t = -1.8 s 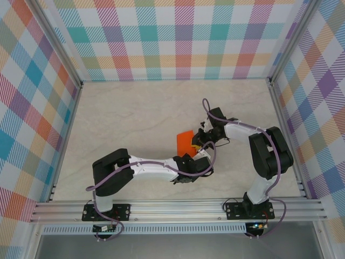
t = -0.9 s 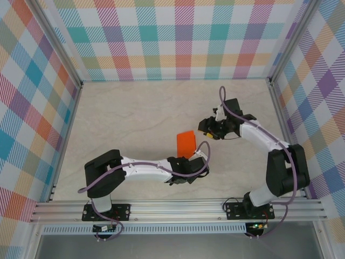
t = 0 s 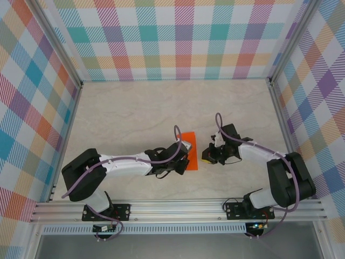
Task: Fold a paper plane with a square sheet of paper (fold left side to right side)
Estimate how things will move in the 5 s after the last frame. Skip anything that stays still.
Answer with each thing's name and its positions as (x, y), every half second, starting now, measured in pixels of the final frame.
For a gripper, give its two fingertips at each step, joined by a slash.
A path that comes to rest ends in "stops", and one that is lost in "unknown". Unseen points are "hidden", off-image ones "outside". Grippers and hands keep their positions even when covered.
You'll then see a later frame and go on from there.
robot's left gripper: (185, 162)/(185, 162) (182, 160)/(182, 160) (178, 157)/(178, 157) (176, 157)/(176, 157) (176, 158)/(176, 158) (179, 155)/(179, 155) (178, 157)/(178, 157) stops
robot's right gripper: (201, 159)/(201, 159) (196, 165)/(196, 165) stops

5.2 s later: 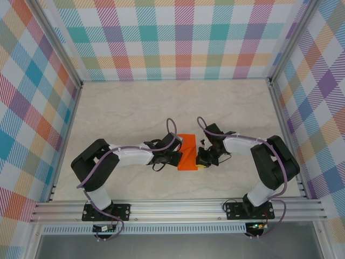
robot's left gripper: (177, 158)/(177, 158) (177, 158)/(177, 158) (178, 156)/(178, 156) (178, 157)/(178, 157) (178, 157)/(178, 157) (178, 157)/(178, 157) (178, 157)/(178, 157) (178, 157)/(178, 157) (178, 157)/(178, 157) (177, 151)/(181, 153) (184, 161)/(186, 161)
robot's right gripper: (197, 166)/(197, 166) (197, 166)/(197, 166) (197, 166)/(197, 166) (197, 166)/(197, 166) (197, 165)/(197, 165) (189, 153)/(189, 153) (183, 155)/(183, 155) (186, 157)/(186, 157) stops

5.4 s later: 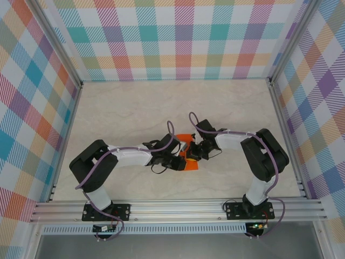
robot's left gripper: (183, 166)/(184, 166) (181, 168)/(182, 168) (176, 172)/(176, 172) (183, 163)/(183, 163) (181, 167)/(181, 167) (181, 167)/(181, 167) (181, 167)/(181, 167) (180, 167)/(180, 167) (180, 167)/(180, 167) (176, 170)/(177, 170) (165, 163)/(171, 164)
robot's right gripper: (187, 159)/(187, 159) (187, 159)/(187, 159) (187, 159)/(187, 159) (187, 159)/(187, 159) (188, 157)/(188, 157) (183, 162)/(183, 162) (184, 162)/(184, 162) (191, 157)/(191, 157) (195, 154)/(195, 154) (195, 154)/(195, 154) (195, 144)/(200, 145)

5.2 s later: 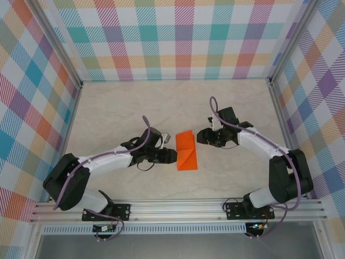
orange folded paper: (187, 151) (187, 151) (186, 150) (186, 147) (185, 133) (184, 119) (184, 111) (181, 117) (167, 131) (171, 141) (178, 147)
robot's left gripper: (169, 158)/(176, 158) (177, 153)/(180, 153) (174, 153)/(177, 152) (162, 145)/(174, 146) (158, 134)/(171, 134) (172, 126)/(179, 126) (176, 123)/(178, 123) (175, 124)/(176, 124) (163, 141)/(163, 141) (173, 146)/(173, 146) (181, 152)/(184, 154)
robot's right gripper: (197, 141)/(205, 142) (191, 151)/(200, 154) (183, 150)/(188, 153) (185, 147)/(185, 147) (193, 121)/(193, 121) (187, 116)/(187, 116) (186, 116)/(186, 116) (188, 118)/(191, 118) (218, 134)/(238, 138) (232, 141)/(254, 145) (235, 143)/(258, 148)

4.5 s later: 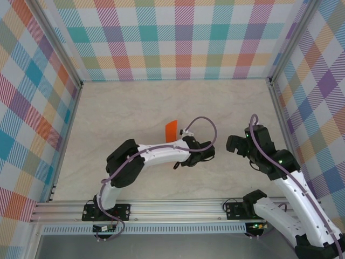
orange folded paper: (171, 141) (178, 147) (178, 146) (178, 145) (178, 144) (178, 144) (178, 145) (178, 147) stops
robot's left gripper: (173, 146)/(173, 146) (181, 152)/(184, 154) (180, 149)/(190, 152) (156, 140)/(168, 136) (167, 143)/(175, 138) (172, 142)/(175, 139) (173, 144)/(173, 143) (173, 143)/(173, 143) (174, 145)/(174, 145) (173, 146)/(174, 145) (160, 144)/(167, 141)
robot's right gripper: (232, 141)/(254, 145) (235, 143)/(258, 148) (222, 143)/(243, 147) (194, 138)/(204, 141) (183, 125)/(189, 128) (183, 130)/(188, 132) (184, 145)/(192, 144) (174, 175)/(184, 163) (169, 165)/(176, 155) (173, 160)/(173, 160) (174, 163)/(174, 163)

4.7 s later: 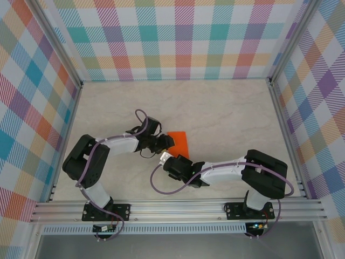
robot's left gripper: (168, 148)/(173, 145) (168, 137)/(172, 136) (182, 139)/(184, 138) stops
robot's right gripper: (174, 162)/(174, 162) (175, 162)/(175, 162) (176, 163)/(176, 163) (180, 156)/(180, 156) (184, 157)/(184, 157) (186, 156)/(186, 156) stops

